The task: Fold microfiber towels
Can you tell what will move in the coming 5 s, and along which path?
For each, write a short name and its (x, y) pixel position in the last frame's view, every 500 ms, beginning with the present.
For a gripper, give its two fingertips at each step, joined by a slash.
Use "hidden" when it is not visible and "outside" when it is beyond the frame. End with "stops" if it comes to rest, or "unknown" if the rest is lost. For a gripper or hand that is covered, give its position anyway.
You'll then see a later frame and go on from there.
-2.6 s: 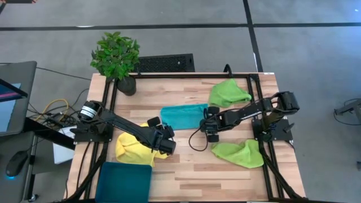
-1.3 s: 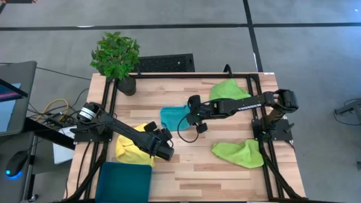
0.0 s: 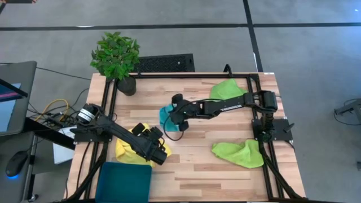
robot's left gripper: (151, 132)/(154, 136) (151, 132)/(154, 136) (150, 132)/(154, 136) (149, 132)/(152, 135) (160, 133)/(162, 137) (167, 129)/(168, 133) (169, 135)/(170, 140) (169, 137)/(169, 141) (171, 130)/(170, 136) (171, 125)/(171, 131) (170, 125)/(169, 132)
robot's right gripper: (169, 113)/(169, 113) (168, 113)/(168, 112) (169, 120)/(167, 112) (169, 117)/(167, 108) (187, 120)/(186, 110) (200, 130)/(198, 119) stops

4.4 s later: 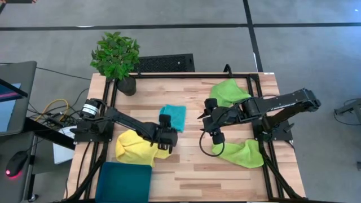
teal microfiber towel: (173, 118) (173, 118) (172, 118) (164, 128) (153, 145) (144, 159) (137, 168) (134, 176) (133, 179) (132, 182) (131, 186)
robot's left gripper: (170, 126)/(170, 133) (170, 126)/(169, 133) (169, 128)/(169, 129) (161, 134)/(161, 134) (148, 152)/(148, 152) (134, 170)/(134, 170) (131, 182)/(131, 182) (129, 192)/(129, 192) (130, 191)/(130, 192) (131, 188)/(133, 192) (129, 189)/(131, 195)

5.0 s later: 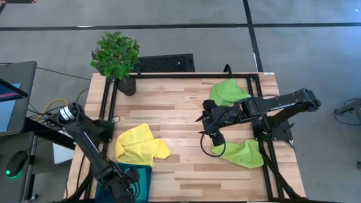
yellow microfiber towel: (140, 147) (140, 147) (140, 147) (140, 147) (140, 147) (140, 147) (141, 146) (145, 144) (154, 139) (165, 133) (172, 129)
robot's left gripper: (129, 189)/(131, 195) (136, 172)/(138, 177) (136, 169)/(138, 175) (137, 162)/(139, 168) (137, 162)/(139, 168) (137, 162)/(139, 168) (137, 163)/(139, 168) (137, 163)/(140, 168) (143, 150)/(147, 154) (159, 141)/(161, 147) (166, 138)/(168, 143)
robot's right gripper: (199, 132)/(196, 121) (184, 140)/(179, 131) (175, 155)/(168, 148) (173, 159)/(166, 152) (173, 158)/(166, 151) (171, 155)/(165, 148) (170, 152)/(169, 150) (174, 146)/(174, 146) (182, 130)/(182, 130) (186, 119)/(186, 119) (189, 112)/(189, 112)

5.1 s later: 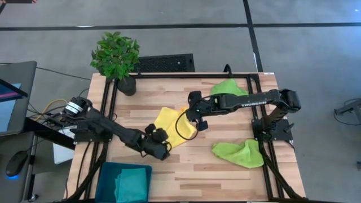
robot's left gripper: (167, 137)/(169, 142) (167, 141)/(169, 146) (161, 139)/(164, 142) (158, 144)/(159, 144) (150, 147)/(150, 147) (150, 147)/(150, 147) (151, 146)/(151, 146) (151, 145)/(151, 145) (151, 146)/(151, 146) (151, 146)/(151, 146) (151, 139)/(151, 139)
robot's right gripper: (189, 112)/(189, 112) (189, 112)/(189, 112) (189, 112)/(189, 111) (190, 111)/(190, 111) (191, 111)/(191, 111) (192, 114)/(191, 111) (193, 136)/(189, 128) (193, 143)/(190, 138) (194, 138)/(191, 134) (193, 135)/(193, 135) (191, 124)/(191, 124)

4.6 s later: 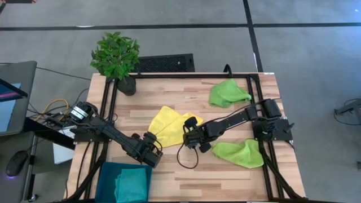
yellow microfiber towel: (172, 127) (172, 123) (178, 113) (187, 94) (197, 91) (197, 96) (197, 99) (196, 101) (196, 101) (195, 97) (191, 88)
robot's left gripper: (151, 145)/(151, 145) (149, 136)/(149, 136) (151, 116)/(151, 116) (151, 87)/(151, 87) (153, 82)/(153, 82) (178, 96)/(178, 96) (186, 102)/(186, 102) (186, 98)/(187, 101) (187, 96)/(188, 101) (183, 98)/(184, 103) (181, 95)/(181, 95)
robot's right gripper: (193, 134)/(192, 134) (191, 120)/(191, 120) (196, 97)/(196, 97) (206, 75)/(206, 75) (205, 71)/(205, 71) (204, 77)/(204, 77) (205, 81)/(205, 81) (205, 81)/(205, 81) (206, 81)/(206, 81) stops

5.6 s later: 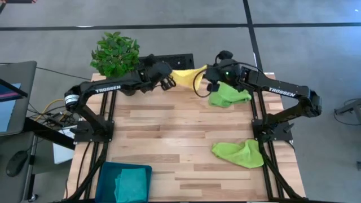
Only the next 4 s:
yellow microfiber towel: (187, 78) (181, 94) (180, 109) (179, 117) (178, 113) (178, 109) stops
robot's left gripper: (165, 68)/(165, 68) (158, 97)/(158, 97) (156, 123)/(156, 123) (157, 135)/(157, 135) (157, 120)/(157, 120) (155, 108)/(155, 108) (156, 102)/(156, 102) (154, 100)/(157, 103) (155, 115)/(156, 120)
robot's right gripper: (207, 67)/(207, 66) (207, 96)/(207, 96) (208, 121)/(208, 121) (207, 133)/(207, 133) (205, 117)/(205, 117) (202, 103)/(202, 103) (204, 99)/(204, 99) (203, 102)/(204, 97) (197, 114)/(198, 106)

